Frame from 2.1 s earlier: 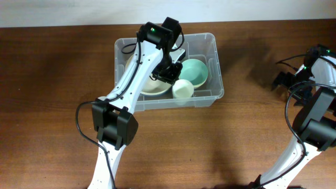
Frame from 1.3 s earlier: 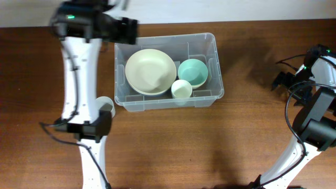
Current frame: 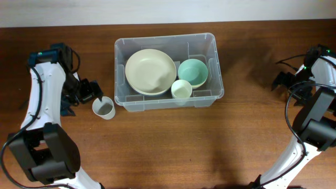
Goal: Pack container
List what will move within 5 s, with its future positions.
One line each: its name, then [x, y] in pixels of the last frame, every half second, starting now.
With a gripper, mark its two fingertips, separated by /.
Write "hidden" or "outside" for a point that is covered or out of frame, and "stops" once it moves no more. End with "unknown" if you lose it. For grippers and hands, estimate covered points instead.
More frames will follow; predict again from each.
grey cup: [104, 108] [104, 108] [104, 109] [93, 104] [93, 86] [133, 66] [160, 58] [167, 68] [174, 78] [179, 85] [182, 89]
robot's left gripper: [76, 115]/[100, 101] [82, 122]/[105, 109] [86, 122]/[103, 113] [94, 115]/[94, 115] [40, 80]/[40, 80] [104, 48]/[105, 48] [157, 62]/[157, 62] [170, 76]/[170, 76] [168, 81]/[168, 81] [168, 82]/[170, 83] [164, 79]/[175, 82]

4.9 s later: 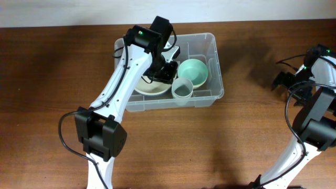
robot's left gripper: [165, 81]/[172, 83] [135, 56]/[156, 60] [75, 37]/[109, 37] [56, 47]/[91, 44] [57, 48]/[91, 44] [64, 35]/[97, 31] [51, 19]/[86, 17] [55, 67]/[89, 63] [65, 104]/[97, 100] [66, 115]/[98, 111] [75, 121]/[104, 117]

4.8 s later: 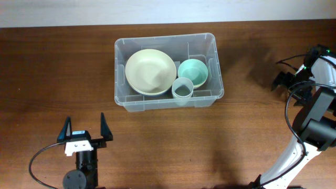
robot's left gripper: [69, 117]/[101, 113] [76, 122]/[105, 119] stops
robot's right gripper: [273, 90]/[293, 104] [273, 90]/[293, 104] [273, 90]/[293, 104] [273, 90]/[293, 104] [273, 90]/[293, 104] [272, 79]/[295, 92] [330, 19]/outside [279, 53]/[317, 61] [261, 91]/[296, 94] [251, 104]/[282, 106] [250, 108]/[281, 110]

